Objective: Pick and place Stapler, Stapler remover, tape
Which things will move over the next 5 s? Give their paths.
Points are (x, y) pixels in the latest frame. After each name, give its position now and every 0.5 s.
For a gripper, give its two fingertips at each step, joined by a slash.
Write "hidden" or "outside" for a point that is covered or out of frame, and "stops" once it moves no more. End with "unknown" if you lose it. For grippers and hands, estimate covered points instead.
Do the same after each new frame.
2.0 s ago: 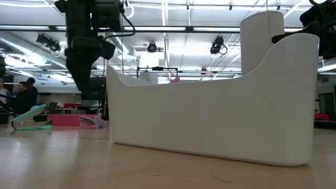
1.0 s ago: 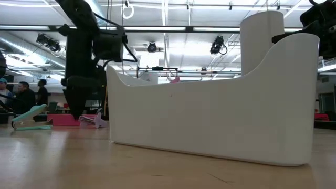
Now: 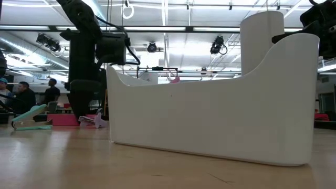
pink tape roll: (72, 120) (72, 120) (72, 120) (75, 120) (79, 120) (82, 115) (91, 103) (101, 88) (113, 76) (132, 71) (152, 66)
robot's left gripper: (79, 121)/(81, 124) (79, 122)/(82, 124) (82, 122)/(85, 123) (83, 122)/(84, 123) (83, 122)/(84, 123) (82, 120)/(83, 121) (100, 101)/(101, 101) (102, 93)/(102, 93) (118, 73)/(118, 72) (147, 55)/(147, 54) (160, 56)/(161, 56)

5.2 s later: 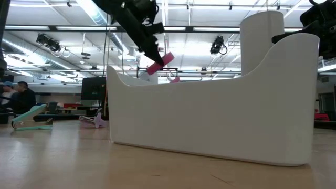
pink tape roll: (160, 64) (169, 74) (172, 82) hidden hidden hidden hidden hidden hidden hidden hidden
robot's left gripper: (162, 65)/(163, 65) (171, 75)/(172, 75) (171, 75)/(173, 76) (169, 75)/(172, 76) (168, 71)/(169, 70) (166, 73)/(165, 70) (168, 91)/(166, 88) (169, 92)/(164, 93) (171, 94)/(166, 95) (171, 97)/(167, 98) (170, 97)/(168, 98)

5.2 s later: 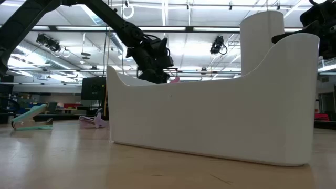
robot's left gripper: (170, 97)/(168, 97) (172, 89)/(171, 90) (171, 90)/(169, 92) (167, 88)/(165, 91) (155, 80)/(154, 79) (153, 80)/(153, 78) (163, 65)/(164, 62) (160, 52)/(162, 48) (140, 59)/(141, 56) (121, 63)/(120, 58) (97, 71)/(95, 64)

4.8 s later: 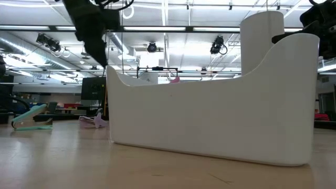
robot's left gripper: (106, 68)/(105, 61) (76, 75)/(74, 66) (64, 73)/(59, 64) (36, 69)/(31, 57) (13, 79)/(7, 71) (24, 96)/(22, 92) (18, 117)/(16, 116) (32, 118)/(36, 117) (23, 123)/(26, 123) (21, 124)/(24, 124) (21, 124)/(23, 124)

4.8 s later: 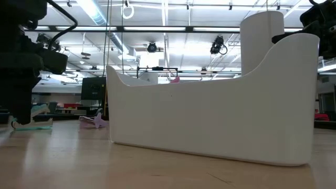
mint green stapler: (32, 119) (32, 118) (32, 118) (49, 103) (75, 77) (102, 51) (123, 34) (138, 24) hidden hidden (204, 3)
robot's left gripper: (21, 124)/(23, 124) (21, 124)/(22, 124) (21, 124)/(22, 124) (26, 117)/(26, 117) (60, 88)/(60, 87) (105, 52)/(104, 49) (119, 45)/(117, 42) (141, 29)/(139, 26) (162, 40)/(158, 36) outside (202, 5)/outside

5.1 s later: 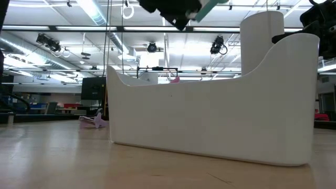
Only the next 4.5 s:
mint green stapler: (204, 3) (191, 22) hidden hidden hidden hidden hidden hidden hidden hidden
robot's left gripper: (200, 11)/(196, 6) (192, 31)/(186, 26) (199, 28)/(186, 16) (199, 34)/(187, 18) (166, 54)/(162, 45) (129, 74)/(134, 66) (103, 82)/(113, 79) (97, 87)/(113, 84) (83, 104)/(105, 103) (82, 120)/(107, 119)

